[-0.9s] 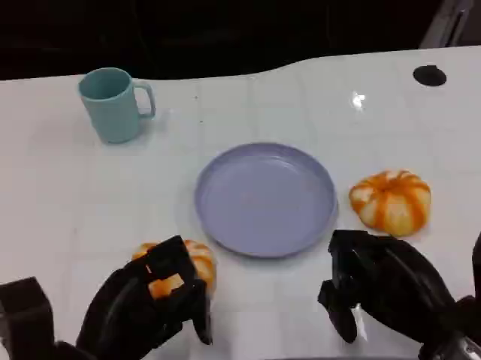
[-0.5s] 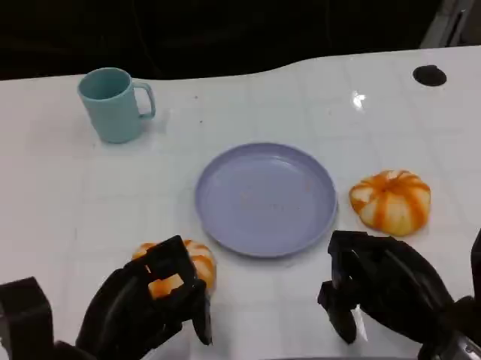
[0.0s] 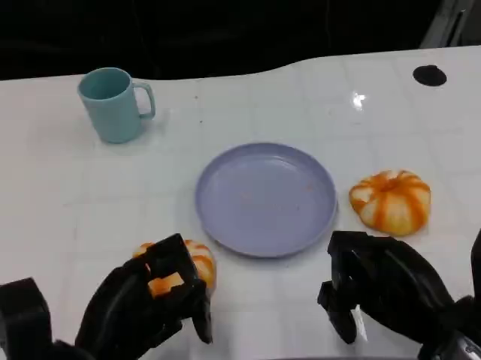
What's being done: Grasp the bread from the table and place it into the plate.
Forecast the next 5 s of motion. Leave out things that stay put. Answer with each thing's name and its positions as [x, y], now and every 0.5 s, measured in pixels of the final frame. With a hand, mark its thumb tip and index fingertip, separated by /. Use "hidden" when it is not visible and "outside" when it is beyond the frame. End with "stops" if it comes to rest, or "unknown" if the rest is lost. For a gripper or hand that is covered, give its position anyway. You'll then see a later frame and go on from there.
orange striped bread roll: [170, 277] [170, 277] [170, 277] [170, 277] [170, 277] [166, 272] [149, 257] [164, 214] [196, 170] [226, 186] [254, 217]
left robot hand: [208, 341]/[201, 294] [210, 293]/[217, 242] [184, 305]/[198, 191] [175, 317]/[200, 209] [156, 322]/[192, 247] [163, 303]/[181, 250] [152, 288]/[159, 245] [170, 250]/[170, 204] [200, 208]/[201, 162] [213, 208]/[234, 161] [221, 219]/[265, 169]
right robot hand: [351, 342]/[340, 296] [351, 342]/[340, 296] [351, 343]/[340, 296] [351, 343]/[340, 296] [350, 346]/[338, 299] [350, 346]/[338, 299] [350, 348]/[338, 301] [349, 352]/[338, 304] [346, 352]/[335, 305] stops

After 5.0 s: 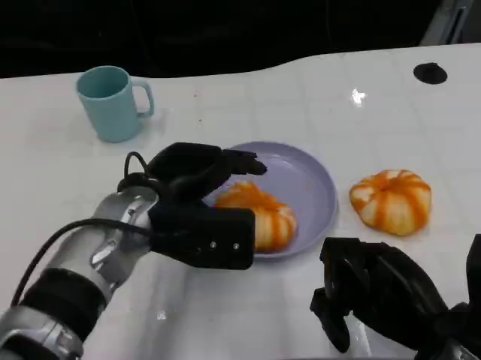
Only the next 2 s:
left robot hand: [221, 219]/[265, 169] [230, 210]/[269, 146] [243, 226]/[262, 176] [231, 303]/[229, 266] [228, 346]/[215, 298]
right robot hand: [343, 351]/[333, 304] [343, 352]/[332, 304] [347, 354]/[335, 306] [350, 354]/[338, 306] [356, 352]/[344, 304]

